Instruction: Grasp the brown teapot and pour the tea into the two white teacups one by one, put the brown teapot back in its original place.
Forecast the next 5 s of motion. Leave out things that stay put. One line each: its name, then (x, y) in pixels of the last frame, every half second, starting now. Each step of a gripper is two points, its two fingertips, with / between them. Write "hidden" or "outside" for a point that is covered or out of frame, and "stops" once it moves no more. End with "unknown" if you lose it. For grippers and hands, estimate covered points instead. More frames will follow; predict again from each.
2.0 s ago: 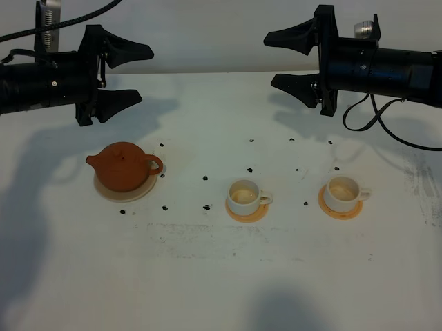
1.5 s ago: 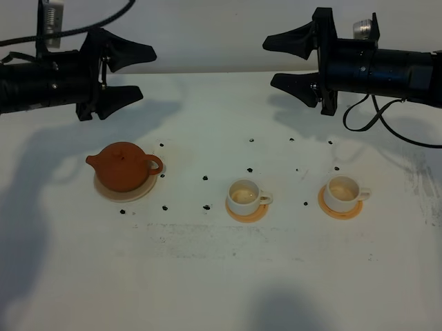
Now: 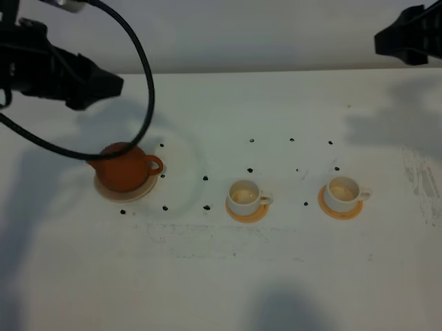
left gripper: (120, 79)/(120, 91) (125, 90)/(116, 106) (129, 102)/(113, 121) (134, 118)/(113, 136) (136, 122)/(115, 140) (139, 123)/(118, 141) (148, 130)/(128, 149) (166, 139)/(147, 158) (179, 147)/(161, 167) stops

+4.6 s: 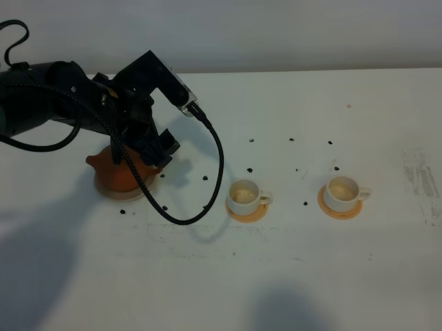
left gripper: (178, 145)/(160, 166) (178, 145)/(160, 166) (180, 148)/(164, 168) (184, 162)/(171, 175) (181, 178)/(164, 188) (180, 184)/(162, 193) (178, 191)/(160, 199) (175, 197)/(158, 204) (167, 204)/(154, 209) (159, 207)/(145, 214) (149, 214)/(136, 219)

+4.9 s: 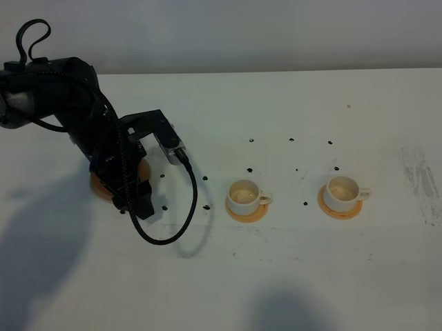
left gripper: (152, 212)/(138, 218) (141, 218)/(128, 222) (131, 222)/(118, 226) (125, 225)/(112, 229) (127, 224)/(115, 228) (128, 218)/(115, 223) (114, 206)/(101, 211) (103, 191)/(89, 200) (93, 178)/(79, 191) (70, 160)/(58, 176) (51, 184)/(43, 203)

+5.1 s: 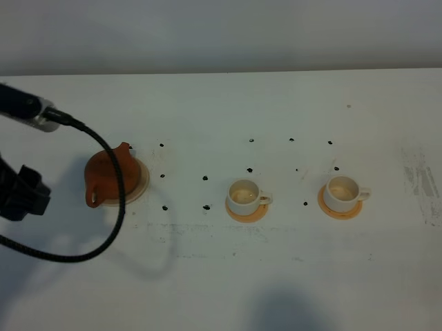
left gripper: (50, 193)/(42, 214) (63, 195)/(55, 209) (86, 190)/(77, 201) (93, 189)/(91, 203) (101, 187)/(104, 204) (104, 188)/(110, 206) (105, 186)/(114, 203) (108, 185)/(119, 204) (109, 185)/(120, 205) (109, 185)/(120, 204) (106, 185)/(117, 202)

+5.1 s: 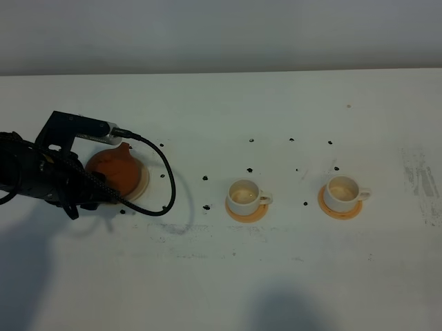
brown clay teapot: (113, 175) (113, 175) (113, 175) (113, 173) (116, 170) (127, 159) (143, 145) (160, 137) (174, 136) (176, 142) (177, 146)
left gripper: (105, 185)/(116, 202) (105, 186)/(116, 204) (102, 189)/(117, 205) (99, 191)/(113, 203) (95, 187)/(105, 197) (102, 175)/(110, 183) (115, 158)/(122, 166) (130, 150)/(136, 158) (143, 148)/(149, 156) (144, 152)/(150, 159) (145, 155)/(150, 163)

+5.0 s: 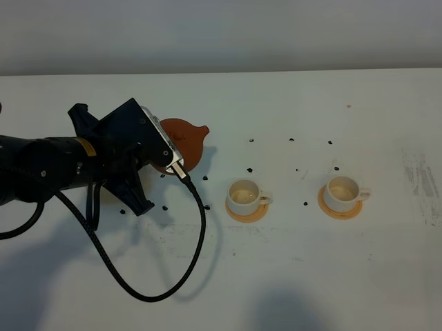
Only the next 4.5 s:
brown clay teapot: (177, 146) (179, 150) (190, 162) (199, 164) (199, 168) (197, 171) (196, 178) (192, 173) stops
left gripper: (145, 155)/(150, 163) (148, 158)/(153, 165) (158, 166)/(162, 174) (165, 164)/(168, 172) (165, 164)/(167, 172) (163, 164)/(164, 172) (163, 168)/(163, 177) (160, 161)/(160, 170) (160, 159)/(160, 167) (162, 158)/(162, 166)

